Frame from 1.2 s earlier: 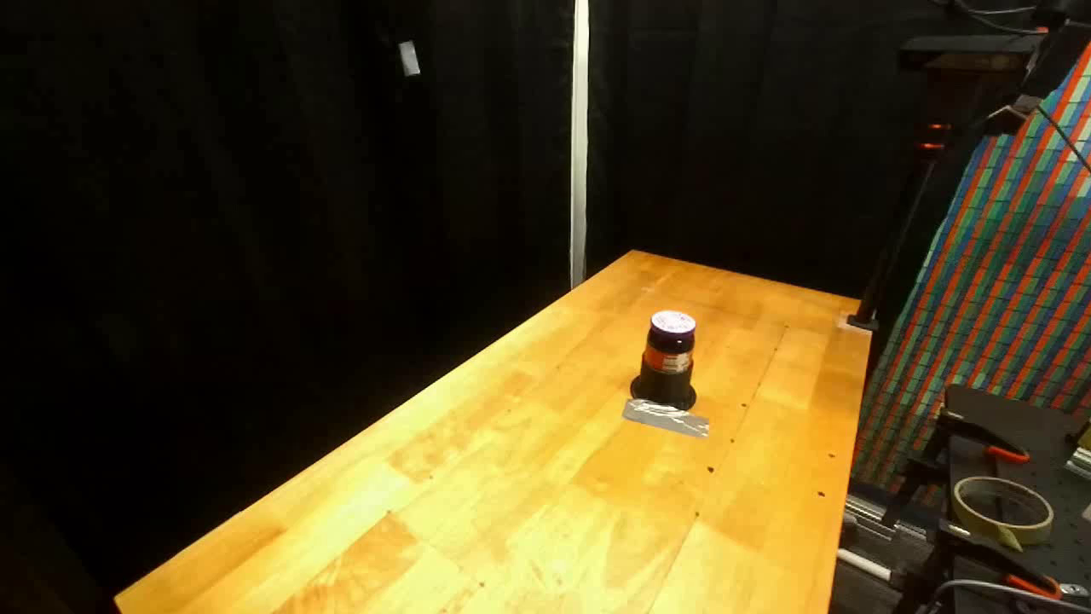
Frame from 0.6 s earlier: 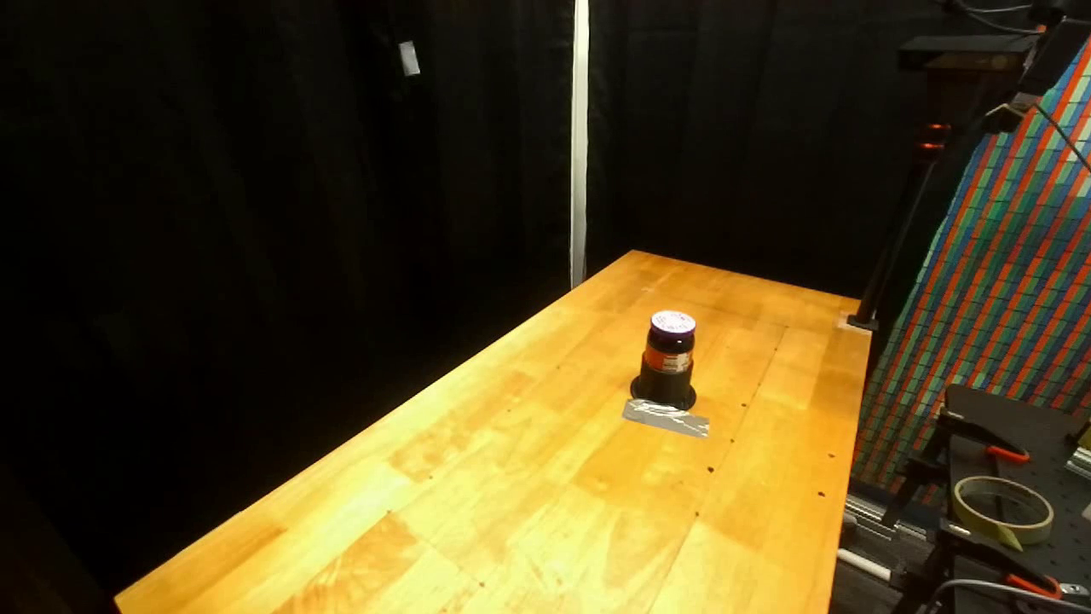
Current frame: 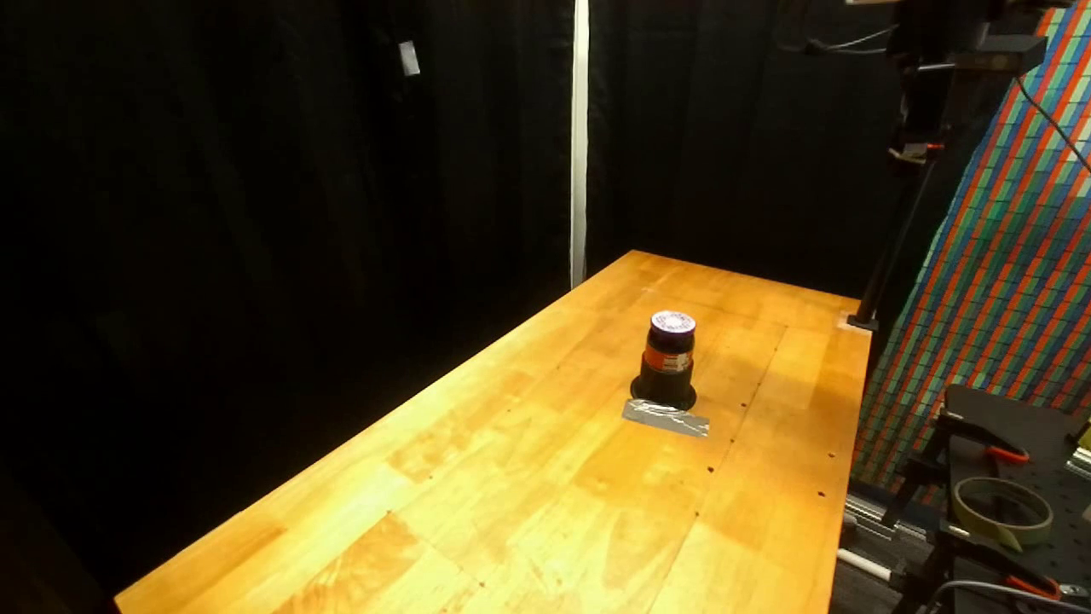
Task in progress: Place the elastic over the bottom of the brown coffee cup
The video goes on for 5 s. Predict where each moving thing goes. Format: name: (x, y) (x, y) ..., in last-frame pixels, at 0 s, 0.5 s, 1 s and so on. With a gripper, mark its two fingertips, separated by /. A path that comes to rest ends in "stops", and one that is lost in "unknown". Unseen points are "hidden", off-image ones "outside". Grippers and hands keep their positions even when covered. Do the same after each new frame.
thin tan elastic band: (903, 155) (761, 221) (720, 256) (685, 289) (660, 316) (661, 324) (672, 323) (684, 323) (688, 329) (691, 339) (690, 341)
gripper: (898, 163)/(904, 177) (764, 224)/(754, 241) (709, 277)/(691, 298) (675, 297)/(654, 322) (676, 307)/(656, 335) (677, 313)/(656, 341) (691, 320)/(669, 346) (706, 323)/(681, 344) (725, 326)/(705, 348) (726, 340)/(708, 364) (722, 339)/(709, 367)

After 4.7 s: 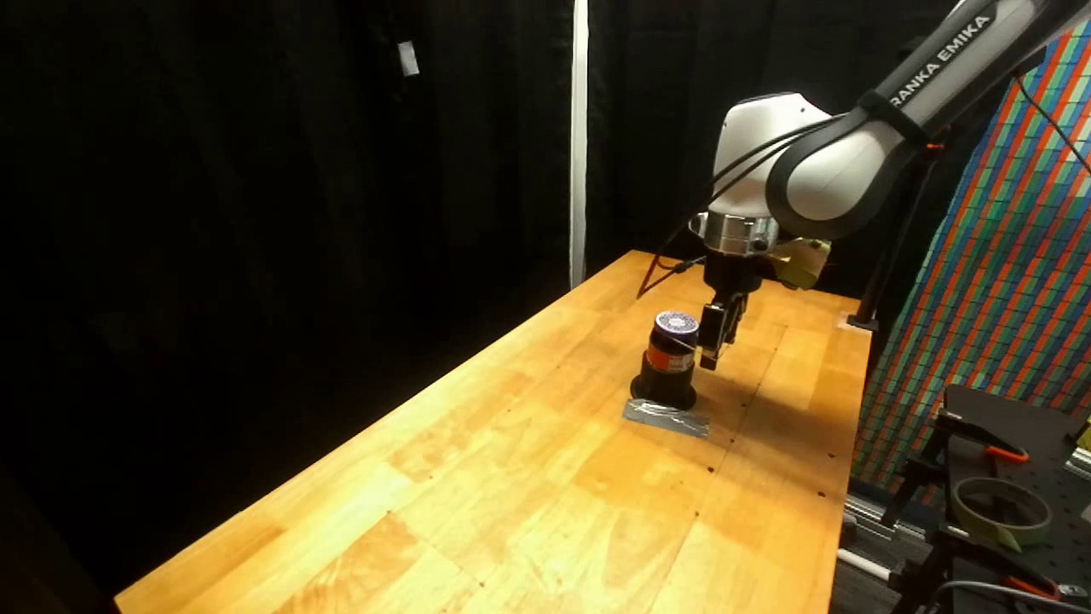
thin tan elastic band: (692, 343) (689, 340) (685, 338) (681, 335) (688, 331) (701, 340) (699, 334) (705, 336) (706, 340) (682, 344) (670, 346)
gripper: (726, 342)/(710, 367) (718, 337)/(705, 364) (712, 346)/(702, 359) (700, 334)/(699, 336) (712, 318)/(710, 321) (745, 346)/(744, 349) (741, 331)/(740, 335) (753, 324)/(753, 338) (761, 322)/(761, 349) (758, 321)/(761, 345) (769, 332)/(771, 356)

